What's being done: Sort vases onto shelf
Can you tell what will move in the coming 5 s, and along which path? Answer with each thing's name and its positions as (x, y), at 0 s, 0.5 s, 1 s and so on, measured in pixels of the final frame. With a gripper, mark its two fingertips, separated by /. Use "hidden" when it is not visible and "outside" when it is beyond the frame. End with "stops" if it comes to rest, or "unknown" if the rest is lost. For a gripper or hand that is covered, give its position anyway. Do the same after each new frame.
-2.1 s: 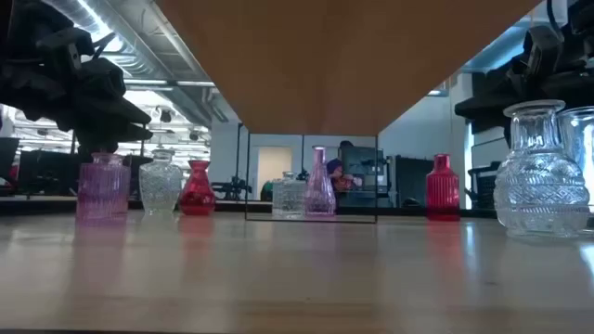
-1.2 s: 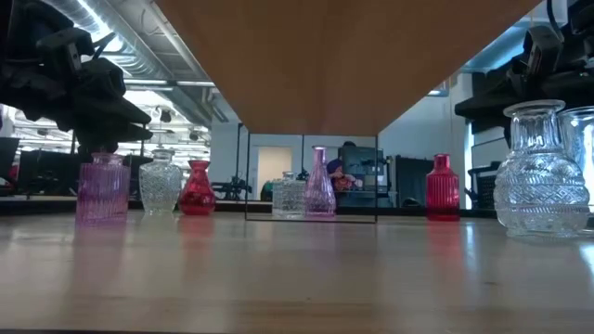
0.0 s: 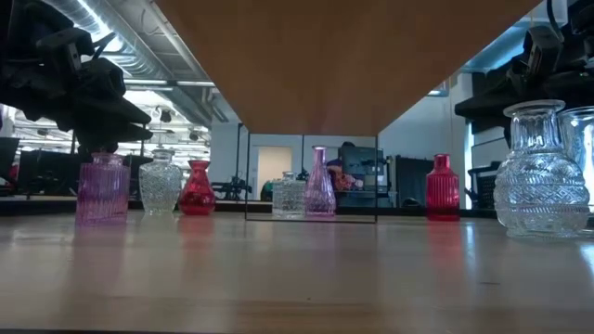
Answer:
robot's left gripper: (150, 133)/(148, 120) (151, 133)/(149, 120) (170, 110)/(171, 97) (168, 64)/(166, 50) (154, 39)/(150, 26) outside outside outside outside stops
robot's right gripper: (457, 91)/(457, 91) (455, 70)/(455, 70) (462, 47)/(462, 48) (468, 47)/(468, 47) (470, 30)/(470, 30) outside outside outside (504, 15)/(516, 22) (555, 53)/(565, 55) outside

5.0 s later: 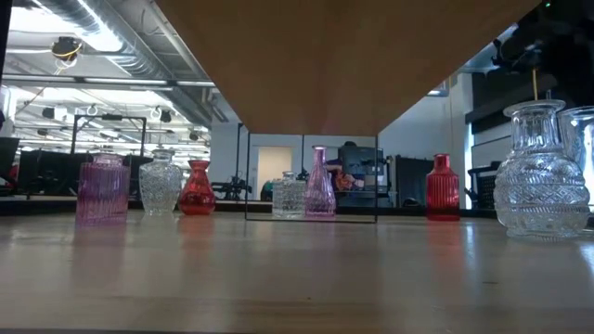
smooth clear glass vase: (587, 169) (587, 169) (575, 147) (468, 117) (381, 93) hidden hidden hidden hidden hidden hidden
wooden shelf with metal legs: (323, 104) (323, 104) (323, 104) (302, 104) (286, 104) (290, 104) (294, 104) (300, 104) (308, 104) (318, 104) (323, 104)
robot's left gripper: outside outside outside outside outside (182, 55)/(185, 46) (192, 118)/(193, 117) (230, 107)/(230, 107) (203, 118)/(203, 118) (232, 123)/(232, 123) (227, 115)/(227, 115)
robot's right gripper: outside (592, 107)/outside (588, 82)/(588, 82) (429, 49)/(429, 49) (394, 38)/(394, 38) (402, 21)/(402, 21) outside outside outside outside outside

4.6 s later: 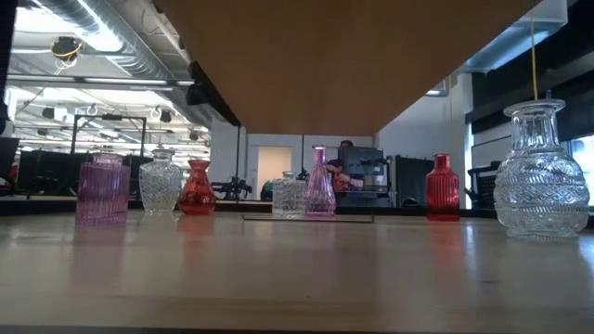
robot's left gripper: (239, 121)/(239, 121) (222, 109)/(222, 109) (208, 78)/(208, 78) (212, 70)/(212, 70) outside outside (301, 11)/outside stops
robot's right gripper: outside outside (350, 2)/(350, 2) outside outside outside (380, 3)/(380, 3) (389, 21)/(389, 21) (390, 22)/(390, 24) (388, 18)/(392, 28) (368, 14)/(373, 24)

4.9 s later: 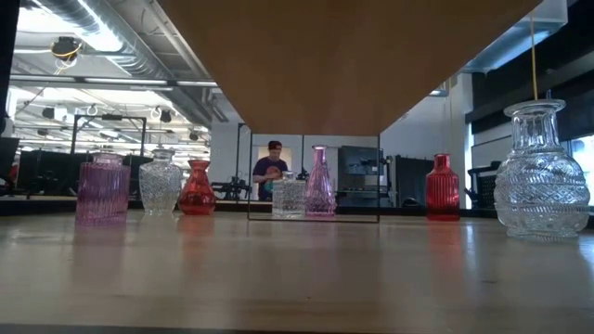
textured clear tapered vase: (161, 183) (161, 183) (161, 183) (161, 183) (161, 183) (161, 183) (154, 182) (143, 182) stops
robot's left gripper: (300, 12)/outside (300, 12)/outside (299, 14)/outside (299, 14)/outside (232, 94)/(241, 86) (178, 130)/(193, 127) (154, 167)/(171, 164) (149, 147)/(166, 143) (136, 122)/(153, 116) (138, 125)/(153, 118) (123, 146)/(144, 140)
robot's right gripper: (373, 15)/(377, 25) (356, 21)/(361, 31) (353, 23)/(358, 33) (362, 3)/(367, 13) outside stops

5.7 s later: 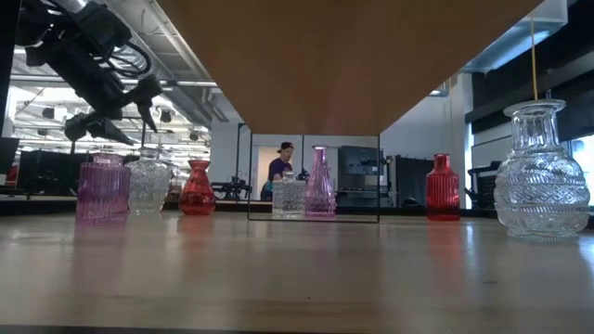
textured clear tapered vase: (148, 182) (149, 182) (154, 181) (150, 179) (149, 179) (151, 180) (141, 149) (176, 79) hidden hidden hidden
robot's left gripper: (136, 146)/(157, 133) (138, 165)/(157, 155) (134, 168)/(153, 160) (132, 158)/(149, 153) (138, 164)/(153, 158) (131, 167)/(137, 165) (122, 142)/(126, 141) (169, 58)/(171, 56) (241, 28)/(241, 24) (244, 45)/(244, 42) (243, 52)/(245, 48)
robot's right gripper: outside outside outside outside/(379, 5) outside/(379, 6) outside/(379, 6) outside/(379, 6) (372, 5)/(377, 12) (373, 2)/(377, 9) outside outside

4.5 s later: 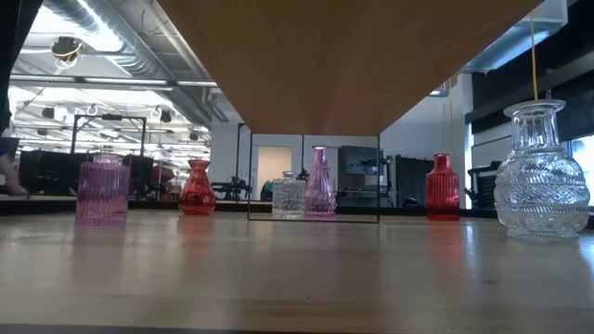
robot's left gripper: (244, 45)/(244, 42) (243, 52)/(245, 48) (258, 45)/(260, 39) (271, 43)/(272, 36) (282, 39)/(284, 32) (274, 46)/(276, 40) (239, 47)/(241, 41) (253, 67)/(256, 61) (265, 70)/(268, 65) (274, 69)/(277, 63) (281, 69)/(284, 63)

